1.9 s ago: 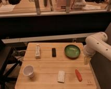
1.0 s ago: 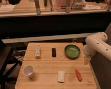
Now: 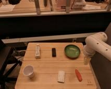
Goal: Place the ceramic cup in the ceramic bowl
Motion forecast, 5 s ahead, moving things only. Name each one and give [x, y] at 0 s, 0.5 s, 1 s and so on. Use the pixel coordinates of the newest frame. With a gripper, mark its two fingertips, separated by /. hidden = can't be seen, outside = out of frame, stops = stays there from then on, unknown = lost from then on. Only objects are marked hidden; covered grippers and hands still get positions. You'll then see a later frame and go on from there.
robot's right gripper: [86, 64]/[82, 52] [80, 64]/[76, 51] [74, 64]/[69, 51] [67, 64]/[62, 52] [61, 65]/[55, 53] [57, 65]/[50, 54] [53, 66]/[45, 55] [51, 66]/[43, 56] [49, 67]/[40, 57] [47, 68]/[38, 58] [46, 68]/[36, 59]

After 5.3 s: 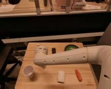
white cup: [29, 72] [29, 72] [29, 72] [29, 72] [29, 72] [29, 72] [28, 72] [29, 69] [29, 68] [29, 69] [30, 69]
robot's right gripper: [45, 68]/[35, 60] [44, 68]/[33, 61] [43, 68]/[32, 62] [43, 68]/[31, 63] [43, 69]/[31, 65] [43, 70]/[31, 67] [43, 71]/[31, 68] [43, 71]/[31, 70] [44, 72]/[31, 70] [44, 72]/[31, 71] [44, 72]/[31, 72]

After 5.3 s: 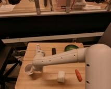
white cup: [30, 69] [31, 70] [33, 71] [35, 70] [37, 69] [39, 67] [42, 65] [45, 63] [47, 61] [48, 59] [51, 56]
robot's right gripper: [43, 72]/[31, 72] [42, 72]/[33, 73] [39, 72]/[37, 72] [40, 71]/[39, 71] [43, 70]/[41, 70] [45, 69]/[44, 68] [47, 67]/[46, 67] [50, 65]/[49, 65] [52, 63]/[51, 63] [53, 61]/[53, 61] [56, 58]/[55, 58]

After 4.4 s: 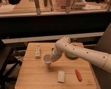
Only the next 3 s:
white cup: [48, 60] [51, 57] [55, 55] [59, 52] [63, 51] [66, 49] [67, 48]
robot's right gripper: [53, 61]/[52, 61] [55, 58]/[54, 58] [59, 56]/[58, 56] [63, 54]/[62, 54] [67, 52]/[66, 52] [69, 51]/[69, 50] [71, 50]/[70, 50]

